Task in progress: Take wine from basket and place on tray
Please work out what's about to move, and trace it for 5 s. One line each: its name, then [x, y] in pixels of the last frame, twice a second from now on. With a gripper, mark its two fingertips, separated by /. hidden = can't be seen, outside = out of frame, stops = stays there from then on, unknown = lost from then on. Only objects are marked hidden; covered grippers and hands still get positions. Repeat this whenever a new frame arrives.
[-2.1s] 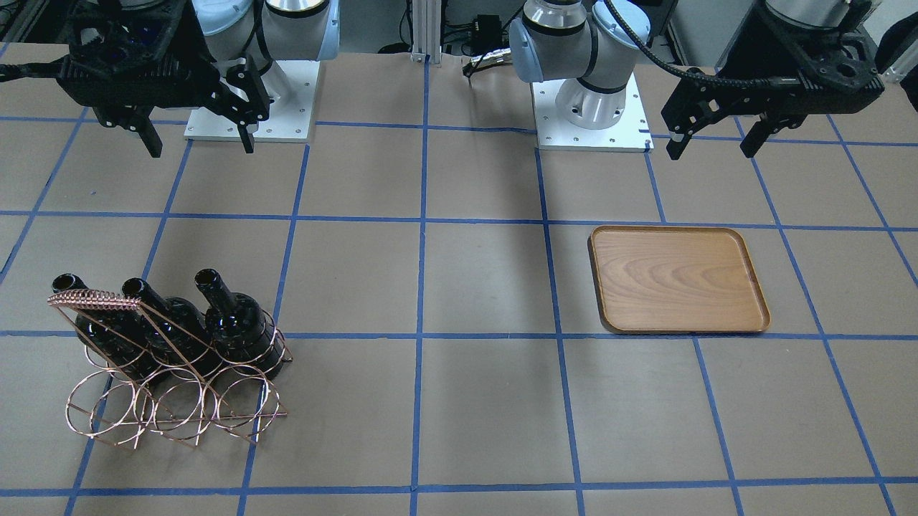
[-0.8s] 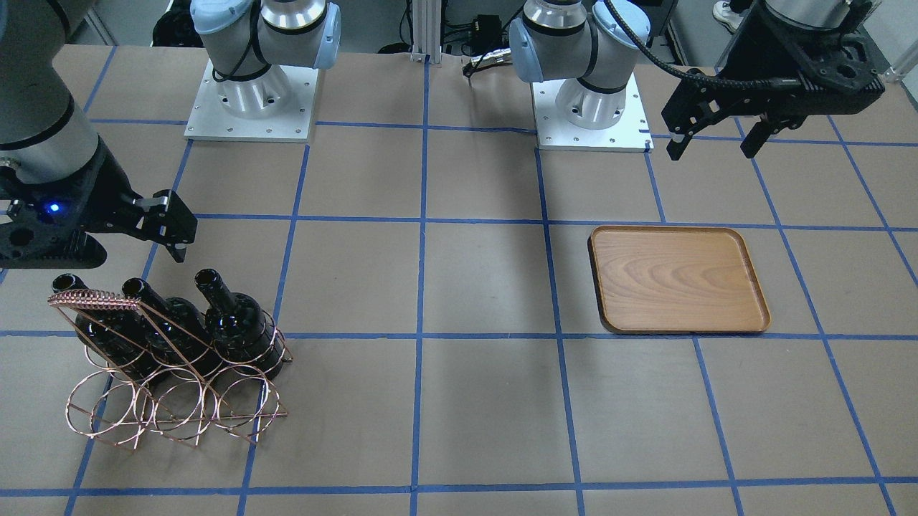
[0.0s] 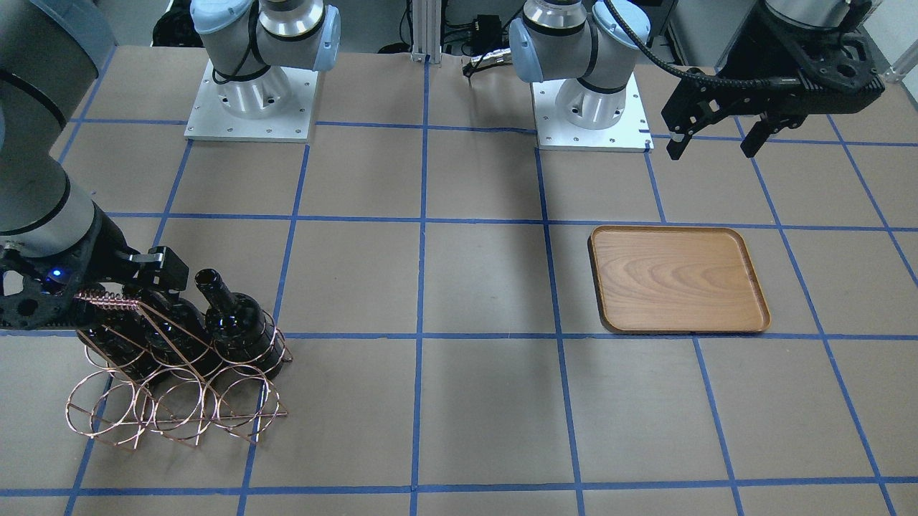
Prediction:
dark wine bottle: [174, 331] [174, 331] [174, 311] [174, 245] [179, 183] [302, 211] [420, 238] [446, 269] [455, 280] stops
robot's left gripper: [742, 153]/[674, 155] [742, 152]/[675, 155] [742, 151]/[674, 154] [742, 151]/[674, 154] [742, 151]/[675, 154] [743, 151]/[675, 154] [743, 151]/[675, 153] [741, 154]/[674, 157] [741, 154]/[674, 157] [738, 155]/[671, 158] [715, 163]/[648, 168]
robot's right gripper: [174, 300]/[104, 301] [174, 300]/[126, 301] [157, 303]/[131, 304] [111, 247]/[80, 248] [152, 117]/[121, 114] [327, 129]/[300, 124] [433, 193]/[409, 189] [460, 229]/[437, 225] [468, 241]/[446, 237] [469, 242]/[445, 238] [458, 236]/[395, 230]

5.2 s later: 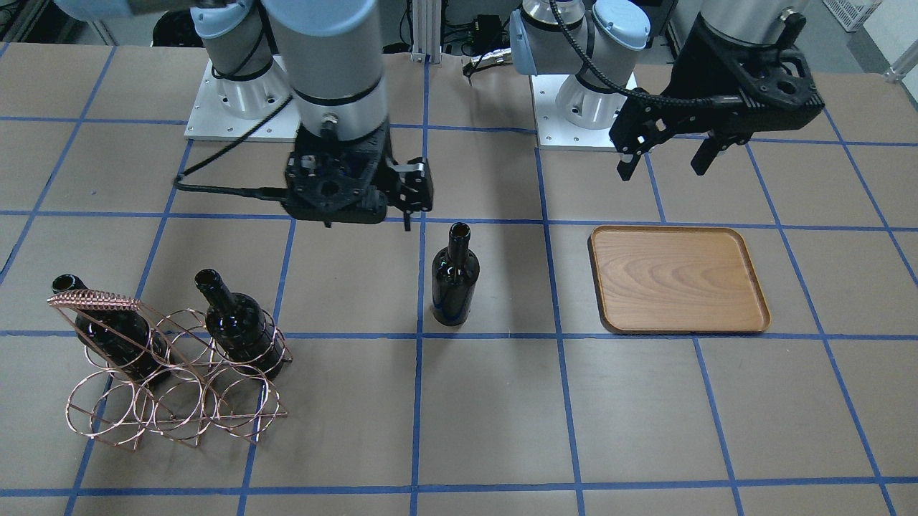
dark wine bottle: [455, 280] [455, 280] [455, 280] [455, 280] [465, 280] [482, 280] [498, 281] [589, 260] [692, 235] [693, 240] [695, 244]
robot's left gripper: [691, 171]/[623, 177] [579, 200]/[509, 201] [507, 237]/[439, 235] [491, 245]/[430, 241] [482, 242]/[434, 240] [471, 242]/[445, 241] [502, 238]/[479, 238] [628, 205]/[605, 206] [737, 189]/[716, 190] [747, 188]/[726, 189] [741, 197]/[721, 198]
robot's right gripper: [397, 224]/[324, 221] [265, 185]/[187, 179] [257, 184]/[178, 179] stops

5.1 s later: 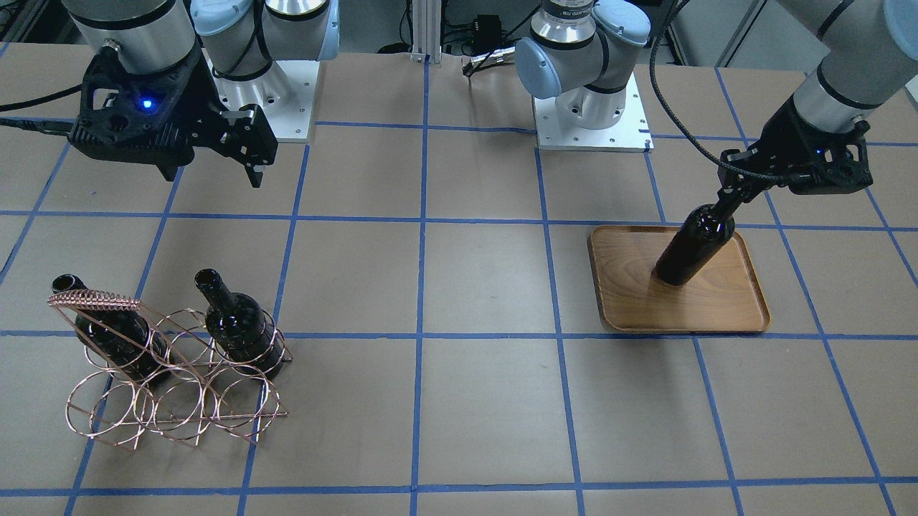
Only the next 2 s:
robot's left gripper: [741, 198]/[721, 198] [778, 190]/[728, 189] [782, 148]/[715, 152] [691, 165]/[620, 174] [661, 181]/[588, 188]

